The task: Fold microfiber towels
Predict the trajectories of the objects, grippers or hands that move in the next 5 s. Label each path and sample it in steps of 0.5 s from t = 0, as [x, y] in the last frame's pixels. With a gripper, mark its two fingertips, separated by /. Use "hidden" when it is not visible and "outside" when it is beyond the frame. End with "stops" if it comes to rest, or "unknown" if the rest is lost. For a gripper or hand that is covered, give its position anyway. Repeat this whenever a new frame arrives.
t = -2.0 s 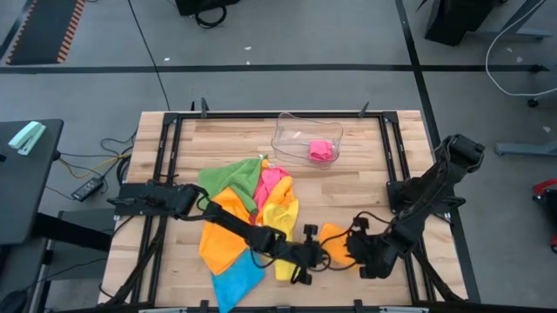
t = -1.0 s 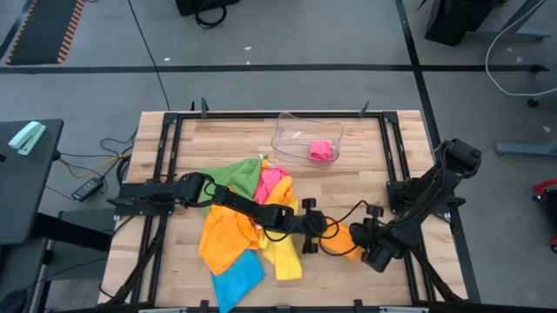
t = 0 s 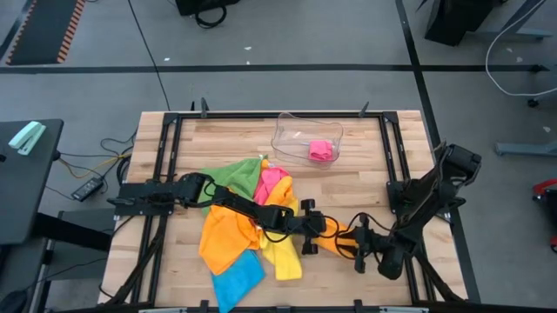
robot's left gripper: [325, 225]/[325, 227] [324, 225]/[325, 228] [324, 225]/[324, 228] [324, 225]/[324, 228] [324, 225]/[324, 228] [324, 225]/[324, 228] [324, 226]/[324, 228] [324, 231]/[324, 233] [326, 246]/[323, 253] [329, 240]/[324, 250] [330, 243]/[325, 251]
robot's right gripper: [336, 245]/[337, 237] [337, 246]/[338, 239] [332, 242]/[333, 234] [335, 244]/[337, 236] [328, 237]/[330, 229] [327, 238]/[329, 231] [328, 239]/[329, 230] [343, 254]/[342, 246] [346, 247]/[346, 238] stops

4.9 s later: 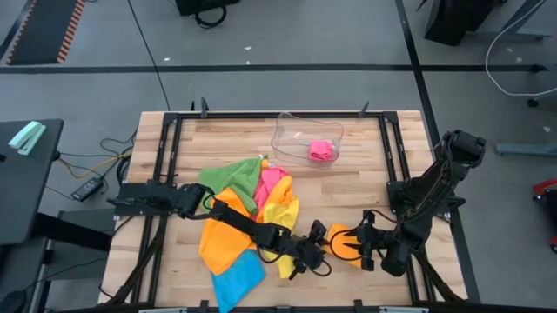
robot's left gripper: [329, 243]/[325, 251] [328, 241]/[324, 249] [326, 241]/[324, 246] [326, 245]/[326, 247] [327, 249]/[327, 251] [327, 248]/[327, 250] [330, 245]/[328, 254] [340, 241]/[338, 258] [349, 237]/[347, 257] [350, 236]/[348, 255] [348, 239]/[347, 250]
robot's right gripper: [344, 244]/[344, 235] [341, 246]/[342, 238] [341, 250]/[341, 241] [333, 265]/[332, 256] [331, 263]/[332, 248] [341, 254]/[342, 244] [345, 248]/[346, 246] [354, 250]/[354, 248] [356, 249]/[356, 247] [350, 248]/[351, 246] [347, 246]/[347, 243]

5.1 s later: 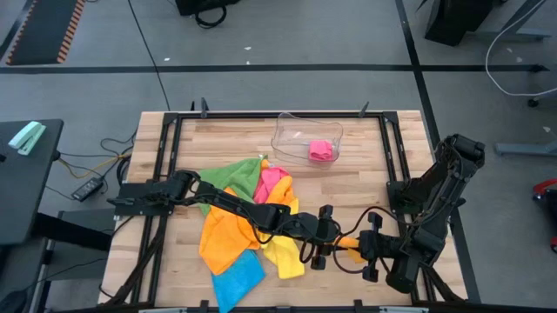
orange microfiber towel: [351, 249] [345, 244] [332, 207] [315, 159] [302, 126] [299, 123] [300, 130] [302, 138] [305, 152] [314, 190] [318, 205]
robot's left gripper: [348, 239]/[347, 249] [348, 238]/[347, 240] [329, 203]/[329, 205] [308, 154]/[308, 155] [298, 117]/[298, 119] [297, 113]/[297, 115] [298, 131]/[298, 133] [300, 136]/[300, 138] [305, 149]/[305, 151] [312, 181]/[312, 183] [317, 197]/[317, 199]
robot's right gripper: [346, 245]/[346, 243] [350, 249]/[350, 240] [366, 219]/[369, 207] [360, 211]/[364, 199] [355, 197]/[360, 186] [354, 191]/[360, 181] [352, 194]/[358, 183] [349, 195]/[355, 184] [343, 187]/[349, 176] [335, 200]/[337, 185] [326, 215]/[327, 194]

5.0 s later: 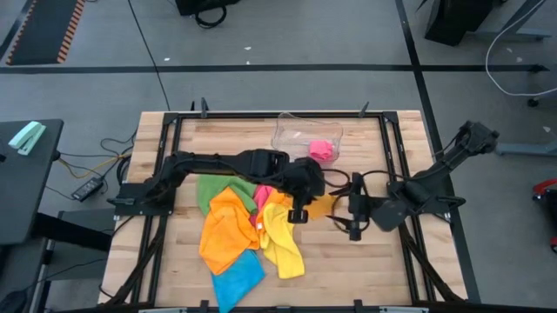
orange microfiber towel: [318, 205] [320, 215] [322, 226] [325, 236] [329, 247] [331, 246] [331, 232] [327, 226] [328, 223] stops
robot's left gripper: [317, 197]/[317, 199] [318, 212]/[318, 215] [322, 228]/[321, 232] [325, 238]/[324, 242] [329, 229]/[323, 243] [320, 233]/[313, 246] [321, 228]/[319, 241] [326, 218]/[325, 238] [327, 217]/[326, 236] [330, 222]/[327, 242] [330, 223]/[328, 240]
robot's right gripper: [326, 215]/[327, 194] [322, 226]/[322, 206] [323, 234]/[322, 226] [328, 250]/[327, 247] [331, 254]/[330, 251] [338, 257]/[337, 254] [329, 238]/[328, 235] [325, 237]/[325, 234] [325, 233]/[325, 230] stops

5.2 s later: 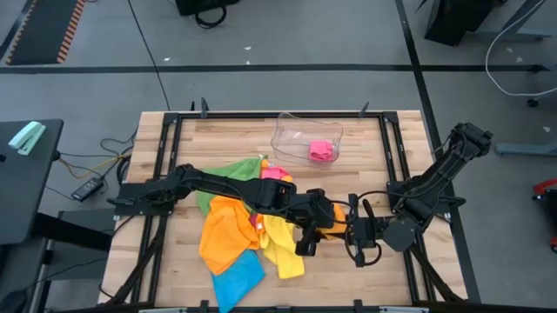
orange microfiber towel: [330, 222] [332, 219] [327, 207] [318, 176] [324, 200] [326, 209] [324, 209] [322, 209] [324, 212] stops
robot's left gripper: [330, 225]/[328, 238] [327, 228]/[327, 231] [316, 212]/[316, 215] [306, 180]/[305, 182] [315, 205]/[314, 209] [316, 214]/[315, 217] [311, 214]/[310, 218] [311, 213]/[311, 216] [315, 218]/[315, 221] [316, 217]/[315, 221] [315, 222]/[315, 226]
robot's right gripper: [324, 233]/[323, 229] [327, 239]/[325, 224] [343, 230]/[342, 215] [348, 215]/[351, 200] [336, 228]/[337, 210] [323, 230]/[321, 208] [330, 227]/[328, 209] [325, 226]/[323, 207] [322, 225]/[321, 207] [323, 221]/[322, 211] [326, 220]/[325, 213]

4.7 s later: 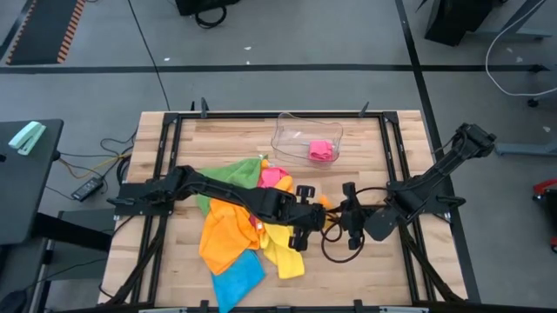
orange microfiber towel: [325, 212] [326, 216] [326, 218] [327, 224] [328, 229] [328, 235] [323, 237] [312, 234] [311, 237] stops
robot's left gripper: [316, 219]/[315, 223] [314, 225]/[314, 228] [316, 225]/[316, 228] [317, 228]/[316, 232] [325, 239]/[324, 243] [321, 233]/[320, 237] [313, 235]/[313, 238] [305, 242]/[306, 245] [302, 245]/[303, 250] [301, 230]/[301, 243] [304, 236]/[303, 247]
robot's right gripper: [324, 216]/[323, 212] [329, 223]/[327, 209] [324, 233]/[321, 210] [335, 231]/[332, 209] [329, 227]/[329, 204] [334, 241]/[331, 217] [335, 246]/[334, 225] [332, 242]/[332, 221] [323, 246]/[323, 226] [322, 244]/[323, 224] [315, 249]/[313, 229]

